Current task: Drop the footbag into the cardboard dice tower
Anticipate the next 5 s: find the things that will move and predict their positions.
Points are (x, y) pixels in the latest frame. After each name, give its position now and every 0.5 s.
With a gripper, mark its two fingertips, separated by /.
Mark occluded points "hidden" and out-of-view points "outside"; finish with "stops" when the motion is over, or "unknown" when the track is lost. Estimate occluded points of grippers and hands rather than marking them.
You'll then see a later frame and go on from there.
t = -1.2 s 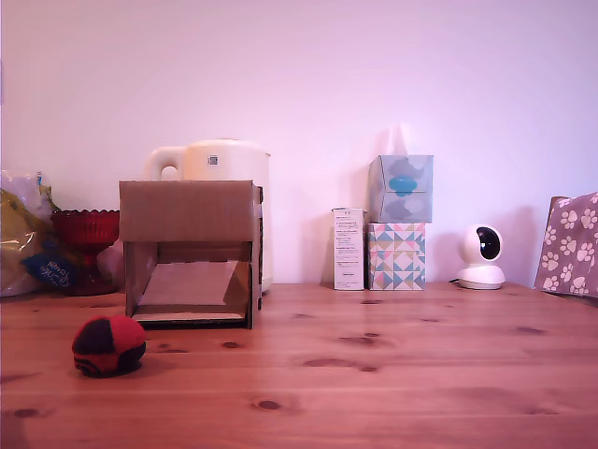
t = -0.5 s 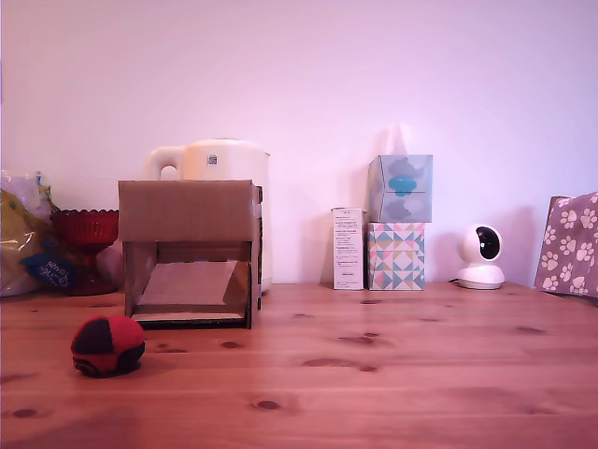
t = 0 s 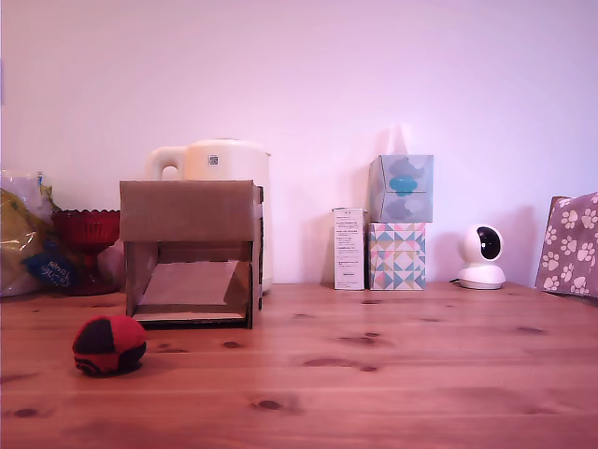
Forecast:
red and black footbag: (109, 346) (109, 346) (109, 346) (109, 346) (109, 345) (108, 294) (105, 204) (109, 116) (155, 86) (174, 129) (193, 171)
gripper: outside (59, 211)/(60, 210) (92, 263)/(109, 256) (96, 290)/(147, 283) (95, 350)/(143, 346) (111, 346)/(125, 345) (109, 170)/(122, 165) (108, 114)/(121, 110) (158, 90)/(170, 87) (193, 160)/(204, 157) (183, 161)/(212, 154)

